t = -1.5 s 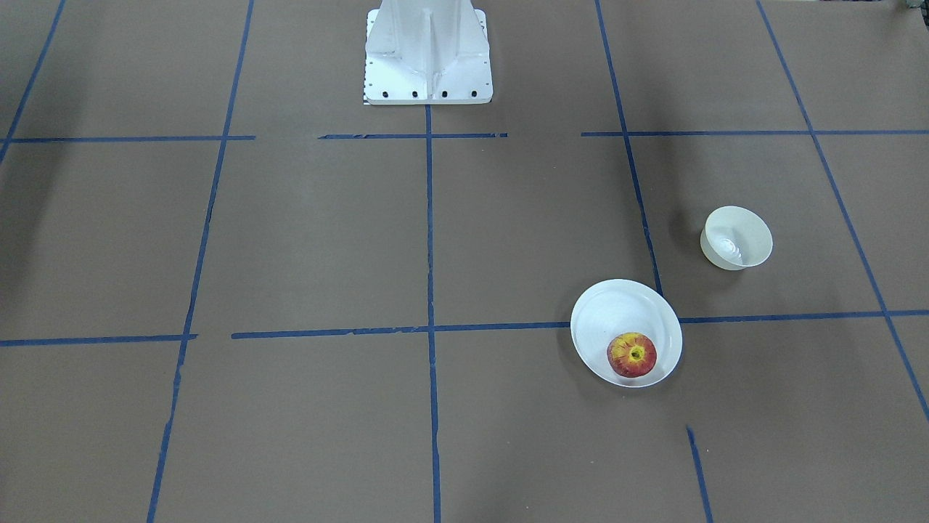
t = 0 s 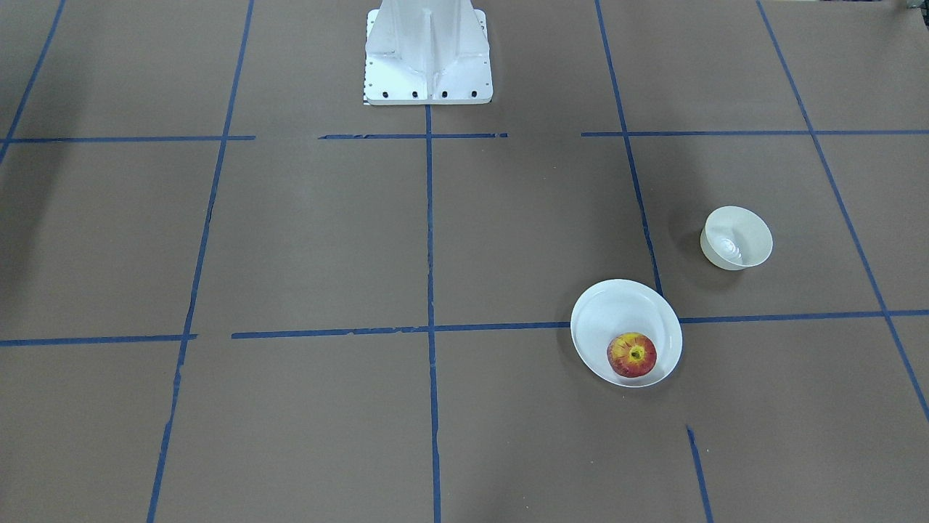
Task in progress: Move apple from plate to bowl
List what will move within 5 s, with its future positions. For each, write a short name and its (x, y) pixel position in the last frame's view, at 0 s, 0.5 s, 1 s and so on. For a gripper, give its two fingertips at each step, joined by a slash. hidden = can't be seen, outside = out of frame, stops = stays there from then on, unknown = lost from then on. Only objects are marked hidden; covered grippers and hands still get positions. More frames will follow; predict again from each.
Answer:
red-yellow apple: (631, 354) (631, 354) (631, 354) (631, 354) (634, 355) (647, 356) (661, 357) (682, 350) (749, 287) (799, 237) (779, 236)
robot's left gripper: outside (839, 311)/(778, 310) (728, 334)/(671, 341) (681, 346)/(628, 356) (665, 345)/(614, 355) (658, 346)/(608, 355) (649, 349)/(612, 356) (695, 344)/(656, 348) (781, 279)/(736, 279) (819, 226)/(777, 227) (783, 223)/(748, 225)

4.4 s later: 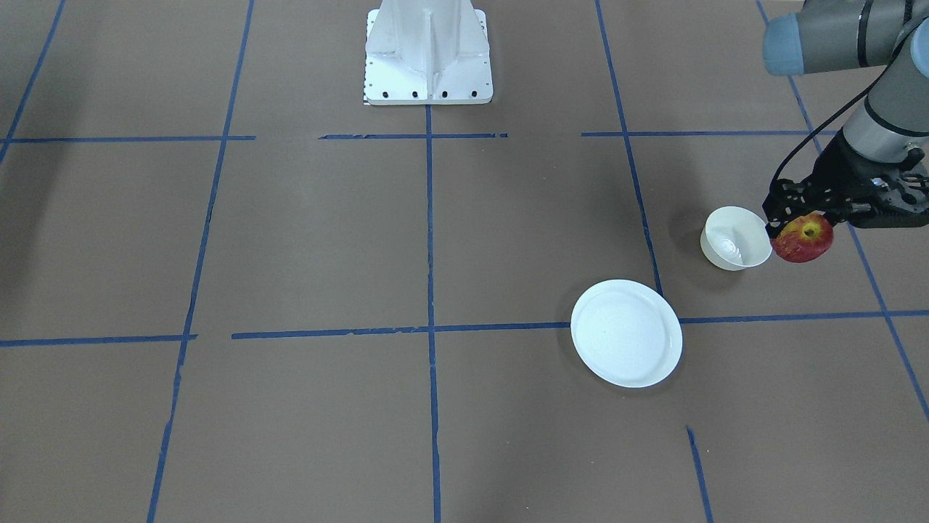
red-yellow apple: (803, 237) (783, 236) (762, 236) (742, 235) (738, 237) stops
robot's left gripper: (815, 232)/(772, 233) (794, 223)/(758, 225) (757, 224)/(723, 227) (751, 231)/(718, 235) (752, 232)/(716, 236) (759, 227)/(715, 231) (833, 222)/(778, 221) outside outside outside outside

